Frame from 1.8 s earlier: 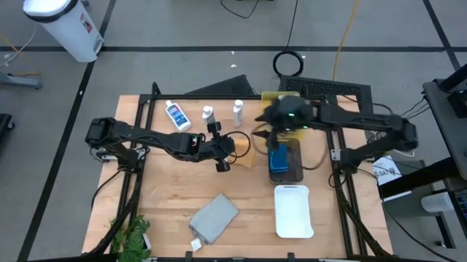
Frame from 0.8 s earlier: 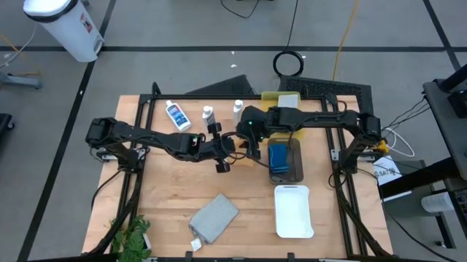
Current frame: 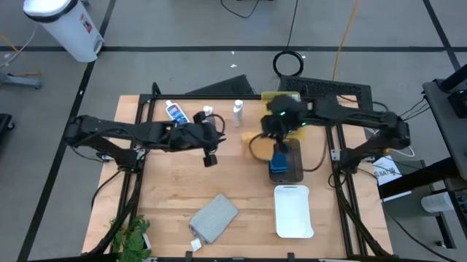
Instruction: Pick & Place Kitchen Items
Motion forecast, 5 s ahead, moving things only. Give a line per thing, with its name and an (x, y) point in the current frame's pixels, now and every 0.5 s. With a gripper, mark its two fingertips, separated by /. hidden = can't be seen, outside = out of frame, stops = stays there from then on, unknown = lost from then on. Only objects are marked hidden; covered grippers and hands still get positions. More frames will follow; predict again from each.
orange cloth: (259, 145) (278, 114) (285, 127) (287, 138) (285, 129) (281, 119) (279, 114) stops
robot's right gripper: (259, 135)/(259, 135) (280, 103)/(280, 103) (286, 118)/(286, 118) (289, 124)/(289, 124) (284, 109)/(284, 109) (279, 102)/(279, 102) (280, 100)/(280, 100) (288, 100)/(288, 100) (285, 94)/(290, 85) (284, 110)/(286, 108) (284, 124)/(284, 124)

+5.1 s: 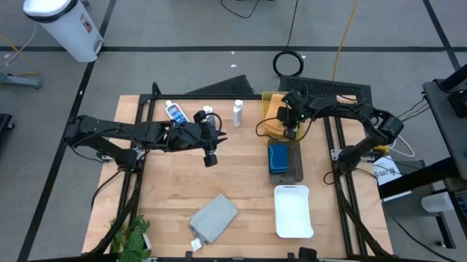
grey cloth with tag: (214, 219) (214, 219) (214, 219) (214, 219) (214, 219) (214, 219) (214, 219) (216, 212) (217, 206) stops
robot's left gripper: (226, 133)/(228, 137) (226, 132)/(227, 136) (226, 130)/(227, 133) (226, 130)/(227, 133) (226, 131)/(228, 135) (227, 158)/(227, 162) (215, 202)/(213, 205) (216, 208)/(214, 210) (216, 192)/(215, 195) (224, 172)/(224, 179) (226, 173)/(224, 187)
robot's right gripper: (284, 124)/(284, 124) (286, 105)/(286, 105) (292, 104)/(292, 104) (289, 101)/(289, 101) (279, 107)/(279, 107) (266, 126)/(266, 126) (272, 140)/(272, 140) stops

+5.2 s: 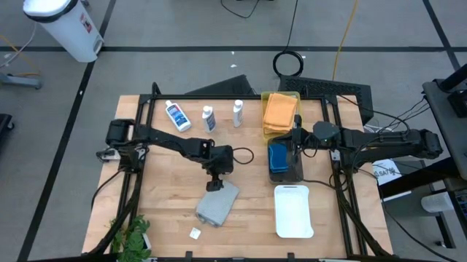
grey cloth with tag: (217, 204) (217, 204) (219, 195) (225, 175) (231, 164) (231, 164) (232, 164) (239, 161) (252, 155) (275, 124) (279, 122)
robot's left gripper: (225, 174)/(224, 187) (220, 185)/(218, 193) (219, 184)/(219, 185) (227, 153)/(227, 153) (230, 154)/(230, 154) (230, 153)/(230, 154) (230, 155)/(230, 156) (230, 152)/(231, 156) (225, 143)/(226, 148) stops
robot's right gripper: (273, 139)/(273, 139) (273, 139)/(273, 139) (273, 139)/(273, 139) (273, 139)/(273, 139) (260, 147)/(260, 136) (238, 159)/(237, 146) (235, 162)/(234, 154) (240, 158)/(240, 158) (256, 147)/(256, 147) (280, 116)/(280, 116) (283, 114)/(283, 114)

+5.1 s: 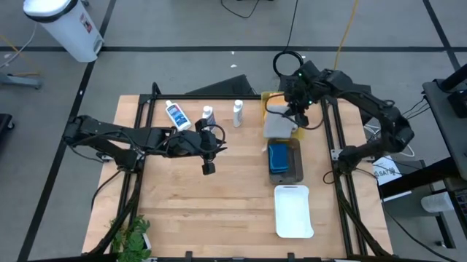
grey cloth with tag: (279, 122) (279, 120) (280, 114) stops
white bottle with blue label: (178, 116) (178, 116) (178, 116) (178, 116) (178, 116) (178, 116) (178, 116) (178, 116) (178, 116) (178, 116) (183, 126)
robot's left gripper: (226, 142)/(227, 147) (226, 142)/(227, 147) (226, 142)/(227, 147) (226, 142)/(227, 147) (227, 141)/(228, 146) (227, 139)/(228, 143) (227, 139)/(228, 144) (190, 115)/(193, 117) (180, 116)/(184, 117) (182, 118)/(185, 119) (190, 133)/(193, 135)
robot's right gripper: (283, 114)/(283, 114) (282, 112)/(282, 112) (284, 103)/(284, 103) (288, 101)/(291, 95) (281, 104)/(286, 96) (281, 113)/(282, 112) (281, 107)/(282, 106) (280, 120)/(280, 120) (277, 128)/(277, 128) stops

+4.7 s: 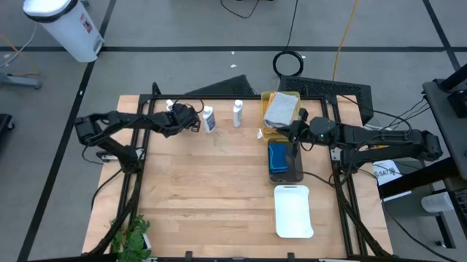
white bottle with blue label: (178, 116) (187, 133) (183, 140) (181, 143) (192, 145) (208, 148) (224, 152) (238, 156) (242, 155) stops
robot's left gripper: (182, 121)/(186, 122) (188, 141)/(191, 142) (184, 145)/(189, 147) (175, 146)/(190, 152) (175, 149)/(187, 154) (180, 150)/(183, 152) (220, 152)/(221, 156) (241, 161)/(242, 167) (246, 159)/(246, 164) stops
robot's right gripper: (277, 129)/(277, 129) (277, 130)/(277, 130) (277, 130)/(277, 130) (277, 130)/(277, 130) (277, 130)/(277, 130) (277, 130)/(277, 130) (276, 130)/(276, 129) (271, 138)/(271, 134) (263, 152)/(260, 139) (250, 156)/(248, 145) (249, 153)/(248, 148)

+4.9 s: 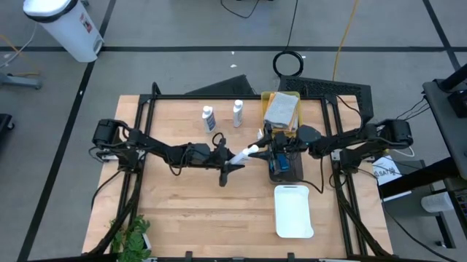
white bottle with blue label: (242, 155) (245, 157) (257, 159) (275, 174) (282, 186) (284, 191) (285, 192) (286, 191) stops
robot's left gripper: (245, 160)/(246, 166) (243, 156)/(246, 167) (232, 147)/(234, 167) (223, 135)/(230, 151) (223, 135)/(231, 149) (222, 135)/(231, 149) (222, 135)/(231, 149) (224, 134)/(232, 148) (219, 134)/(229, 146) (200, 133)/(211, 140) (199, 129)/(210, 136)
robot's right gripper: (249, 153)/(248, 148) (249, 154)/(248, 149) (262, 155)/(261, 150) (277, 172)/(277, 167) (293, 198)/(292, 193) (287, 194)/(287, 189) (283, 198)/(282, 191) (290, 197)/(286, 182) (294, 176)/(294, 159) (291, 179)/(291, 163) (291, 178)/(292, 162)

